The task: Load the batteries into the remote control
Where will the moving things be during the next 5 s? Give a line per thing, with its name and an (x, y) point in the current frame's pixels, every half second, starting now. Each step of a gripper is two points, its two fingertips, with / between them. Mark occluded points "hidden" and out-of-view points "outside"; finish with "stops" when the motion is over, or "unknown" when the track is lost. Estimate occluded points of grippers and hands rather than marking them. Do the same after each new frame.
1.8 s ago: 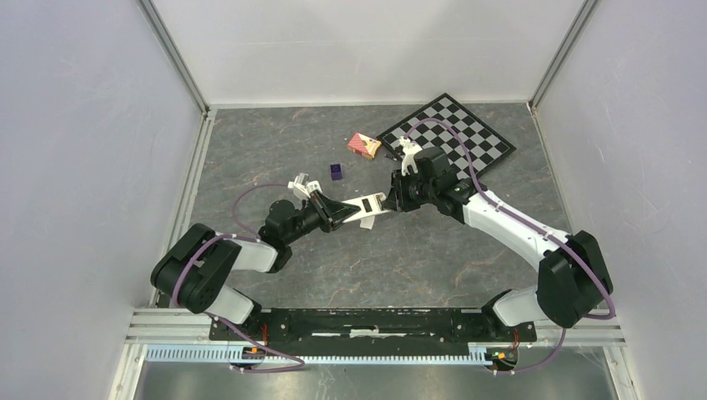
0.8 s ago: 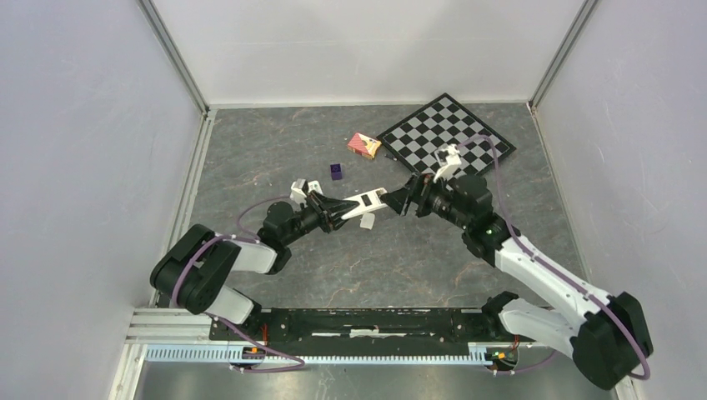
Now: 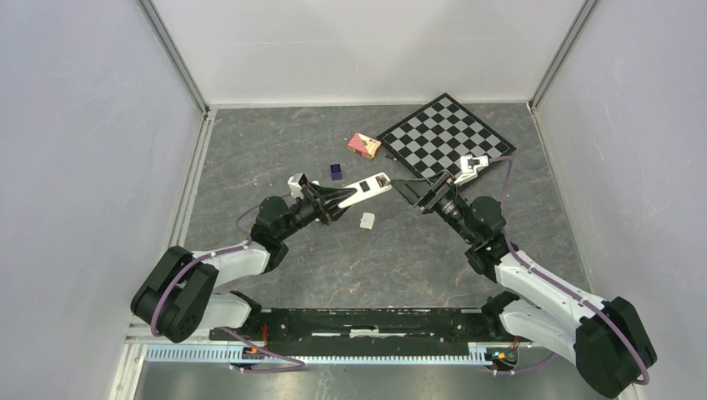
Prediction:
white remote control with battery compartment: (363, 190) (363, 190) (363, 191) (363, 189) (361, 189) (360, 189) (363, 196) (368, 206) (368, 210) (368, 210) (360, 200)
robot's left gripper: (358, 194)/(357, 190) (358, 194)/(357, 191) (359, 195)/(358, 192) (358, 193)/(357, 189) (357, 192)/(357, 190) (355, 191)/(356, 189) (361, 199)/(362, 199) (363, 208)/(364, 208) (363, 211)/(364, 212) (363, 211)/(364, 212) (357, 201)/(359, 202)
robot's right gripper: (392, 180)/(400, 183) (388, 179)/(393, 183) (386, 181)/(389, 184) (385, 181)/(387, 183) (387, 186)/(388, 188) (392, 185)/(398, 189) (383, 187)/(394, 181) (386, 214)/(392, 199) (390, 216)/(393, 207) (392, 213)/(394, 207) (392, 214)/(401, 194)

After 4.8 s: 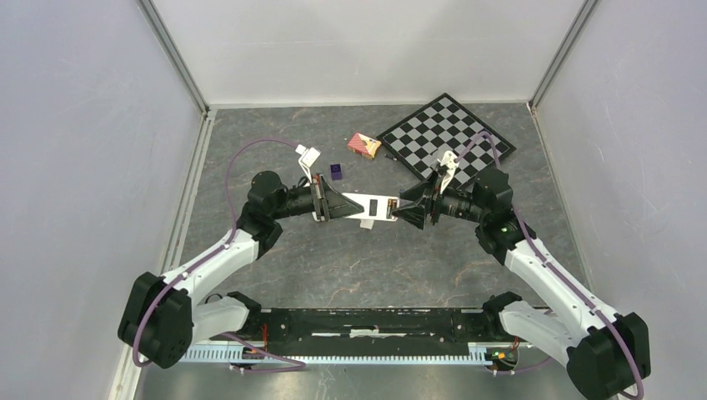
white remote control with battery compartment: (368, 207) (341, 189) (319, 192) (316, 191) (315, 191) (314, 192) (313, 193) (322, 201) (335, 213) (336, 220) (327, 217)
small white battery cover: (367, 221) (367, 221) (367, 221) hidden hidden (366, 222) (367, 221) hidden hidden hidden (351, 244)
robot's left gripper: (363, 207)/(363, 207) (333, 188)/(335, 187) (316, 194)/(319, 193) (314, 193)/(317, 192) (312, 193)/(315, 191) (311, 195)/(314, 193) (310, 195)/(313, 193) (320, 202)/(323, 201) (331, 215)/(334, 214) stops
robot's right gripper: (393, 211)/(400, 195) (385, 208)/(398, 191) (372, 224)/(382, 201) (371, 234)/(377, 211) (367, 229)/(373, 207) (366, 229)/(373, 207) (370, 226)/(374, 213) (375, 221)/(379, 207) (368, 232)/(369, 217) stops

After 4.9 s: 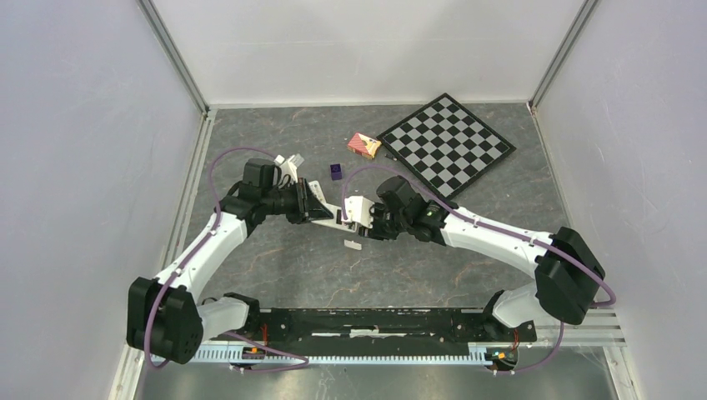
white remote control with battery compartment: (336, 219) (307, 213) (301, 209) (296, 214) (293, 221) (313, 230) (340, 240) stops
small white battery cover: (352, 244) (349, 244) (349, 244) (349, 244) (351, 243) (368, 234) (388, 223) (384, 222) (378, 220) (362, 215) (361, 214)
robot's left gripper: (329, 217)/(332, 216) (307, 214)/(311, 213) (298, 210)/(301, 209) (296, 219)/(299, 218) (293, 222)/(296, 221) (314, 233)/(317, 231) (339, 241)/(341, 239) (318, 248)/(330, 237) (292, 238)/(315, 223) (343, 224)/(358, 220) (359, 213)/(360, 212)
robot's right gripper: (371, 233)/(372, 221) (362, 239)/(372, 218) (357, 233)/(367, 226) (355, 241)/(362, 237) (355, 237)/(355, 237) (375, 217)/(375, 217) (396, 217)/(396, 217) (390, 215)/(390, 215) (384, 213)/(384, 213) (365, 206)/(365, 206) (363, 207)/(363, 207)

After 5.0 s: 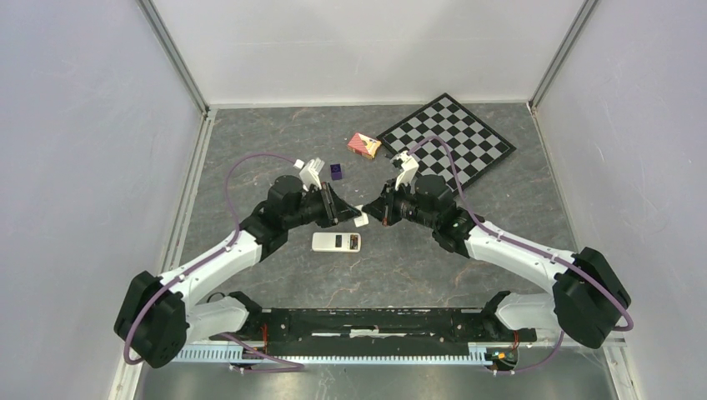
small white battery cover: (361, 217) (361, 195) (363, 174) (371, 162) (373, 167) (374, 169) (372, 167) (375, 169) (383, 169) (388, 168) (393, 168)
robot's left gripper: (358, 213)/(360, 212) (358, 207)/(358, 207) (367, 174)/(367, 174) (378, 166)/(378, 166) (380, 170)/(380, 170) (378, 171)/(378, 171) (377, 170)/(377, 170) (375, 168)/(377, 181) (357, 160)/(372, 185) (366, 165)/(377, 163) (389, 168)/(390, 165)
robot's right gripper: (364, 207)/(364, 207) (362, 199)/(379, 194) (372, 167)/(381, 173) (375, 161)/(378, 166) (378, 164)/(379, 167) (384, 167)/(384, 172) (378, 172)/(378, 173) (380, 170)/(380, 170) (389, 170)/(389, 170) (396, 172)/(396, 172) (399, 173)/(399, 173)

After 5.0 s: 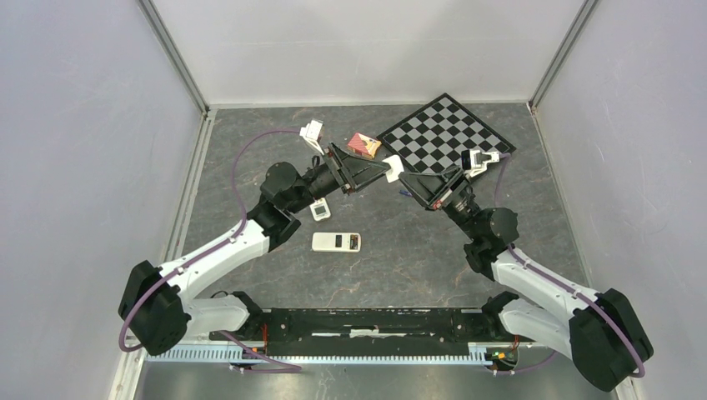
small white battery cover: (393, 168) (392, 168) (381, 194) (378, 212) (377, 214) (377, 215) (378, 215) (374, 232) (363, 250) (353, 242) (352, 239)
robot's left gripper: (388, 167)/(389, 164) (389, 168)/(389, 168) (377, 195)/(377, 195) (374, 212)/(374, 212) (374, 213)/(374, 213) (374, 213)/(374, 213) (354, 209)/(363, 209) (316, 231)/(336, 223) (299, 236)/(321, 227) stops
robot's right gripper: (399, 173)/(399, 173) (400, 173)/(398, 173) (384, 199)/(387, 192) (384, 207)/(383, 203) (382, 216)/(381, 210) (382, 212)/(382, 210) (380, 212)/(380, 212) (371, 230)/(371, 230) (363, 250)/(363, 250) (351, 238)/(351, 238) (355, 235)/(355, 235)

